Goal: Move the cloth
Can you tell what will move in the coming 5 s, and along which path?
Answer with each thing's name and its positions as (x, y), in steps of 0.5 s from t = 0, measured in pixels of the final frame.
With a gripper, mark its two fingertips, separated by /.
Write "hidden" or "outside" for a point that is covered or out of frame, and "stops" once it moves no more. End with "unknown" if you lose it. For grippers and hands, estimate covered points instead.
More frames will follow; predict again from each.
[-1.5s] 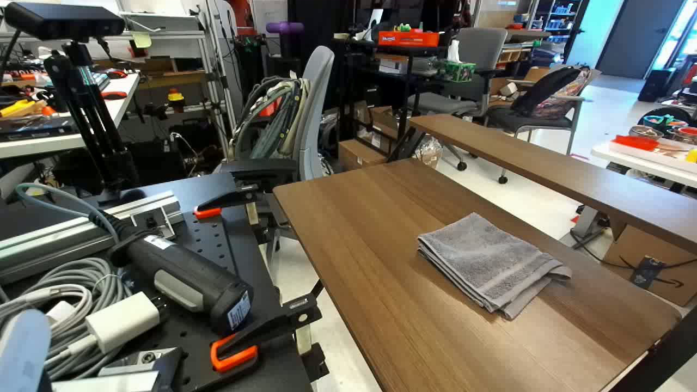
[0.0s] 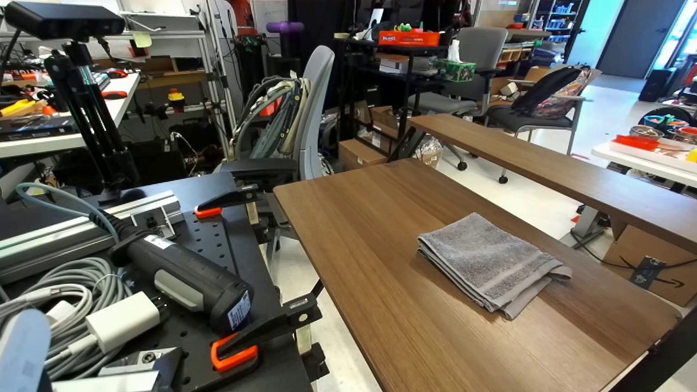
folded gray cloth: (491, 264) (491, 264) (491, 264) (491, 264) (491, 264) (491, 264) (491, 264) (491, 264) (491, 264) (481, 255) (468, 246)
gripper: outside outside (421, 73)/(404, 55) (446, 148)/(429, 124) (449, 167)/(432, 142) (463, 171)/(447, 144) (476, 210)/(460, 180) (493, 239)/(477, 207) (492, 262)/(476, 228) (482, 276)/(467, 242) (461, 262)/(445, 232)

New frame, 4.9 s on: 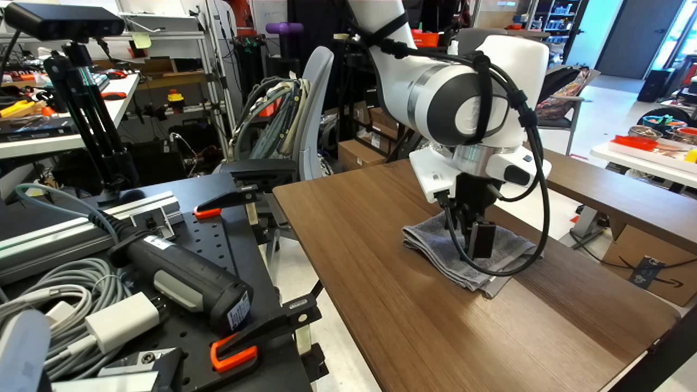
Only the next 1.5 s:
folded gray cloth: (472, 248) (442, 229) (419, 215) (408, 208)
gripper: (465, 264)/(450, 234) (437, 244)/(421, 220) (412, 230)/(396, 210) (407, 222)/(391, 203)

